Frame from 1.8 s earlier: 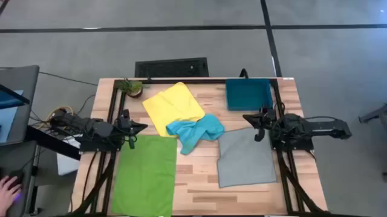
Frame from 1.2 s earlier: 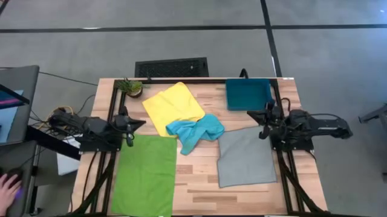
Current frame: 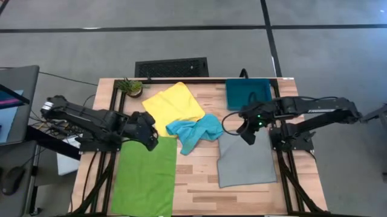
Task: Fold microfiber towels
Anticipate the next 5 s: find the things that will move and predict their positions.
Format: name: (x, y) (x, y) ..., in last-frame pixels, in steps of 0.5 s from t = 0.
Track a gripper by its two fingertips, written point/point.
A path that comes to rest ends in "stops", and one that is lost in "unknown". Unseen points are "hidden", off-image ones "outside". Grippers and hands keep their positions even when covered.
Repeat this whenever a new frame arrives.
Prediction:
robot's left gripper: (158, 132)/(158, 132) (160, 137)/(160, 137) (159, 135)/(162, 138) (158, 136)/(162, 139) (157, 137)/(162, 140) (157, 137)/(162, 140) (157, 137)/(162, 140) (157, 137)/(162, 140) (157, 137)/(162, 140) (157, 137)/(162, 140) (161, 133)/(164, 137)
robot's right gripper: (236, 132)/(236, 131) (224, 126)/(226, 123) (212, 126)/(214, 119) (203, 119)/(206, 114) (204, 121)/(201, 115) (206, 124)/(203, 118) (207, 121)/(204, 115) (205, 122)/(202, 117) (204, 120)/(203, 119) (207, 119)/(206, 119) (203, 107)/(203, 107)

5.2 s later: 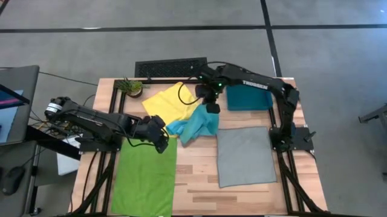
turquoise microfiber towel: (197, 124) (197, 125) (196, 125) (196, 125) (196, 126) (196, 126) (197, 126) (197, 126) (197, 126) (197, 125) (193, 113)
robot's left gripper: (166, 133)/(169, 138) (177, 125)/(179, 129) (178, 124)/(179, 127) (188, 128)/(189, 131) (188, 122)/(189, 125) (188, 125)/(189, 128) (190, 132)/(191, 135) (191, 134)/(191, 137) (193, 134)/(193, 136) (193, 134)/(193, 134) (178, 107)/(178, 107)
robot's right gripper: (203, 104)/(203, 104) (203, 105)/(202, 105) (202, 106)/(202, 106) (202, 107)/(202, 107) (202, 107)/(202, 107) (202, 107)/(202, 107) (202, 107)/(202, 107) (202, 107)/(202, 107) (202, 107)/(202, 107) (202, 106)/(202, 106) (204, 89)/(204, 89)

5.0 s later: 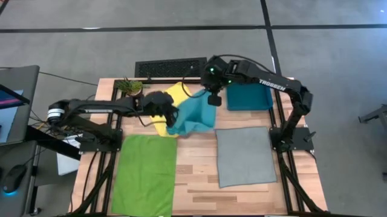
turquoise microfiber towel: (193, 113) (183, 88) (185, 84) (187, 83) (186, 76) (188, 82) (182, 72) (184, 82) (189, 102) (189, 113) (189, 115)
robot's left gripper: (178, 107)/(178, 107) (171, 75)/(171, 75) (168, 75)/(168, 75) (165, 64)/(165, 64) (167, 69)/(167, 69) (165, 70)/(165, 70) (162, 50)/(162, 50) (165, 80)/(165, 80) (171, 114)/(171, 114) (173, 143)/(173, 143) (172, 148)/(172, 148)
robot's right gripper: (204, 89)/(204, 89) (201, 66)/(201, 66) (204, 62)/(204, 62) (204, 53)/(204, 53) (210, 61)/(210, 61) (211, 59)/(211, 59) (208, 46)/(208, 46) (210, 72)/(210, 72) (215, 101)/(215, 101) (218, 126)/(218, 126) (219, 128)/(219, 128)

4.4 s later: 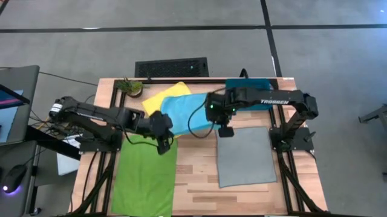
robot's left gripper: (172, 138)/(172, 138) (172, 152)/(172, 152) (165, 131)/(165, 131) (162, 113)/(162, 113) (165, 114)/(165, 114) (163, 111)/(163, 111) (161, 110)/(163, 111) (160, 108)/(164, 112) (165, 129)/(167, 135) (166, 133)/(168, 139) (171, 132)/(173, 137)
robot's right gripper: (217, 123)/(217, 123) (221, 131)/(221, 131) (210, 112)/(210, 111) (206, 102)/(206, 102) (206, 96)/(206, 96) (204, 93)/(204, 92) (204, 94)/(204, 91) (205, 98)/(204, 91) (206, 104)/(205, 97) (207, 108)/(205, 102) (206, 108)/(205, 102)

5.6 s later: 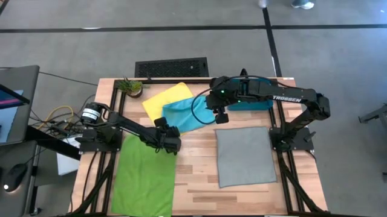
yellow microfiber towel: (174, 110) (174, 111) (174, 111) (174, 111) (174, 111) (174, 111) (171, 113) (170, 115) stops
robot's left gripper: (170, 129)/(172, 134) (175, 130)/(176, 135) (174, 130)/(176, 136) (171, 131)/(172, 136) (169, 127)/(171, 133) (170, 130)/(170, 131) (170, 130)/(170, 130) (170, 134)/(170, 134) (169, 133)/(170, 136) (167, 138)/(167, 138) (170, 130)/(170, 130)

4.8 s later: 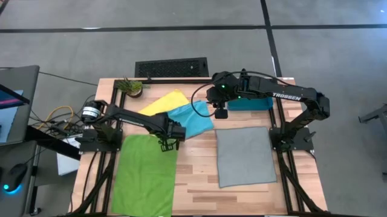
turquoise microfiber towel: (187, 120) (192, 119) (194, 119) (196, 119) (197, 119) stops
robot's left gripper: (166, 132)/(166, 132) (173, 126)/(173, 126) (183, 118)/(183, 118) (193, 116)/(193, 116) (197, 119)/(197, 119) (204, 116)/(204, 116) (208, 115)/(208, 115) (209, 120)/(209, 120) (209, 119)/(209, 119) (211, 117)/(209, 120) (211, 111)/(210, 117)
robot's right gripper: (207, 103)/(207, 97) (209, 104)/(208, 99) (214, 100)/(214, 95) (223, 98)/(224, 93) stops

